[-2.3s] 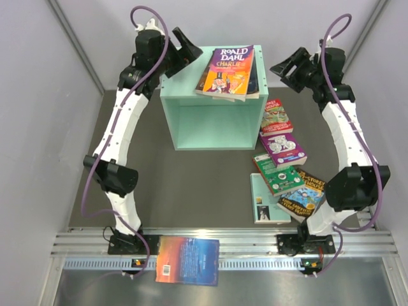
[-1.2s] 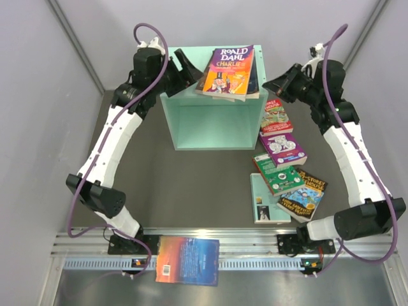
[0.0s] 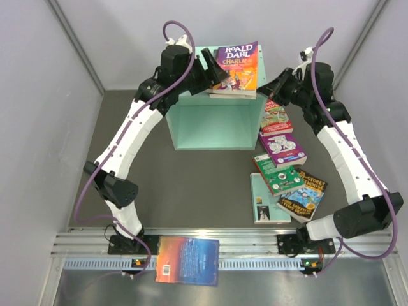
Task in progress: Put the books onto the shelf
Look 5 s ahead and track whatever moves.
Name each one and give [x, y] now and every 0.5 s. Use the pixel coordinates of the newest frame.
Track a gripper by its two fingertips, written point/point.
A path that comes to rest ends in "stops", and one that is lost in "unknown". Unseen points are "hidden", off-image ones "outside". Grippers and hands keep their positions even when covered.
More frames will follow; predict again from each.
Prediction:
robot's left gripper: [210, 83]/[228, 75] [191, 69]/[208, 59] [194, 75]/[194, 75] [198, 80]/[198, 80] [208, 85]/[208, 85] [207, 85]/[207, 85] [151, 88]/[168, 81] [152, 142]/[169, 134] [147, 147]/[164, 139] [149, 148]/[166, 140] [148, 149]/[166, 142]
robot's right gripper: [257, 90]/[257, 90] [259, 91]/[259, 91] [263, 87]/[263, 87] [262, 86]/[262, 86] [256, 85]/[256, 85] [254, 83]/[254, 83] [284, 93]/[305, 104] [302, 137]/[315, 155] [297, 149]/[308, 167] [291, 150]/[300, 169] [290, 152]/[295, 162]

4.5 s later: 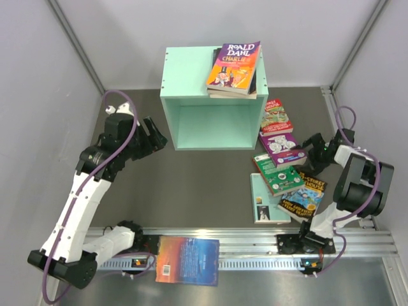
purple paperback book: [283, 149] [281, 147] [291, 111] [302, 58] [274, 30] [242, 31] [242, 36] [237, 57] [230, 60] [227, 62] [228, 62]
red paperback book: [273, 117] [272, 115] [267, 103] [271, 93] [281, 99] [282, 106] [282, 106] hidden hidden hidden [282, 106]
robot's left gripper: [149, 148]/[166, 140] [148, 150]/[166, 142] [147, 152]/[164, 145] [151, 153]/[168, 146] [154, 154]/[170, 147] [154, 154]/[170, 147] [149, 157]/[165, 150] [149, 158]/[165, 151] [147, 162]/[163, 156] [147, 163]/[163, 157] [157, 109]/[170, 104]
robot's right gripper: [291, 150]/[299, 168] [291, 153]/[294, 161] [298, 146]/[299, 148] [315, 70]/[316, 73] [327, 12]/[328, 15] [253, 41]/[254, 45] [252, 45]/[254, 49] [249, 67]/[250, 70] [243, 66]/[247, 80] [261, 62]/[268, 82] [315, 66]/[315, 66]

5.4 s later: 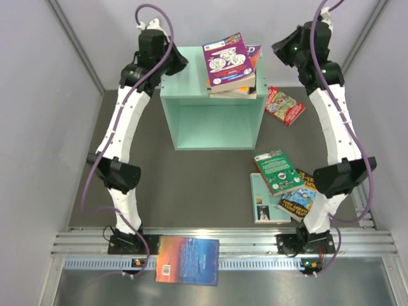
purple paperback book: [228, 62] [232, 65] [240, 69] [240, 69] [240, 69] [240, 69] [240, 69] [240, 68] [239, 63] stops
robot's left gripper: [186, 61]/[186, 61] [196, 50]/[196, 50] [220, 46]/[220, 46] [183, 47]/[183, 47] [155, 61]/[155, 61] [152, 108]/[152, 108] [148, 116]/[148, 116] [145, 119]/[145, 119] [145, 119]/[145, 119] [147, 125]/[147, 125] [162, 157]/[176, 152]
robot's right gripper: [274, 46]/[274, 46] [261, 57]/[261, 57] [257, 57]/[257, 57] [268, 54]/[269, 55] [302, 79]/[302, 79] [268, 129]/[268, 129] [245, 105]/[245, 105] [233, 96]/[233, 96] [231, 90]/[231, 90] [239, 86]/[246, 86] [286, 145]/[300, 161]

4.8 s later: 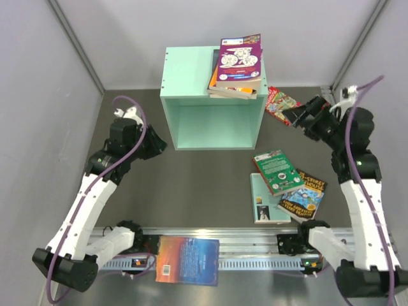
green paperback book: [278, 172] [278, 172] [277, 172] [269, 169] [260, 169] [245, 166] [235, 141] [234, 140] [232, 132] stops
black Treehouse book: [302, 196] [302, 196] [300, 197] [294, 196] stops
pale teal book: [270, 198] [270, 198] [268, 198] [262, 198] stops
robot's left gripper: [161, 147]/[167, 144] [162, 160]/[176, 155] [159, 164]/[173, 160] [162, 164]/[176, 160] [161, 164]/[174, 159] [163, 164]/[175, 160] [162, 167]/[174, 163] [160, 169]/[171, 165] [155, 174]/[167, 170] [153, 176]/[165, 172] [154, 178]/[168, 173]
robot's right gripper: [283, 110]/[297, 120] [293, 167]/[307, 185] [291, 172]/[303, 190] [285, 175]/[289, 183] [280, 176]/[281, 177] [263, 161]/[264, 162] [252, 142]/[252, 143] [249, 149]/[250, 150] [245, 138]/[246, 139] [253, 129]/[254, 147] [273, 137]/[281, 156]

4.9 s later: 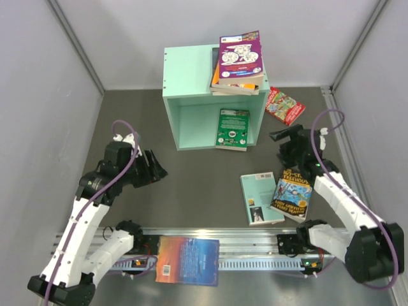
black Treehouse book: [292, 194] [293, 194] [293, 195] [302, 199] [270, 178] [240, 159] [227, 152] [223, 153] [220, 155] [217, 156] [215, 158]
robot's left gripper: [153, 178]/[167, 173] [162, 176]/[175, 172] [157, 179]/[169, 175] [155, 180]/[168, 176] [159, 179]/[173, 175] [182, 165]/[194, 157] [193, 162]/[202, 152] [186, 157]/[196, 149] [186, 157]/[195, 147] [200, 166]/[210, 158] [207, 160]/[208, 158]
robot's right gripper: [271, 134]/[278, 153] [274, 173]/[296, 182] [278, 183]/[300, 186] [291, 187]/[293, 187] [285, 177]/[288, 177] [251, 154]/[252, 156] [244, 147]/[243, 149] [240, 149]/[239, 151] [234, 155]/[234, 157] [227, 150]/[227, 152] [230, 152]/[230, 155]

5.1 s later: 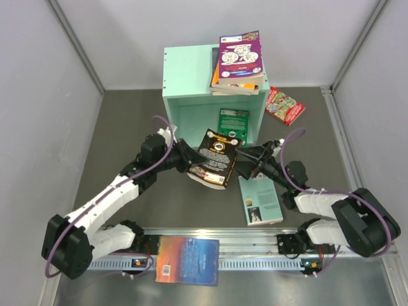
black Treehouse book: [215, 159] [218, 150] [225, 134] [233, 123] stops
pale teal book: [260, 198] [260, 198] [260, 198] [260, 198] [260, 198] [260, 198] [260, 198] [259, 199] [252, 196] [250, 185] [256, 169]
robot's left gripper: [207, 161]/[208, 159] [210, 153]/[212, 151] [220, 140]/[222, 138] [230, 125]/[232, 123] [219, 128]/[228, 122] [205, 140]/[217, 133] [198, 161]/[211, 156] [206, 184]/[219, 181] [227, 200]/[239, 198] [228, 197]/[238, 194] [228, 191]/[239, 188]
robot's right gripper: [237, 148]/[231, 160] [268, 155]/[262, 167] [263, 166]/[261, 180] [263, 166]/[262, 181] [264, 165]/[263, 180] [264, 164]/[265, 179] [278, 164]/[294, 179] [264, 197]/[285, 206] [248, 204]/[259, 211] [250, 203]/[252, 205] [252, 181]/[253, 182]

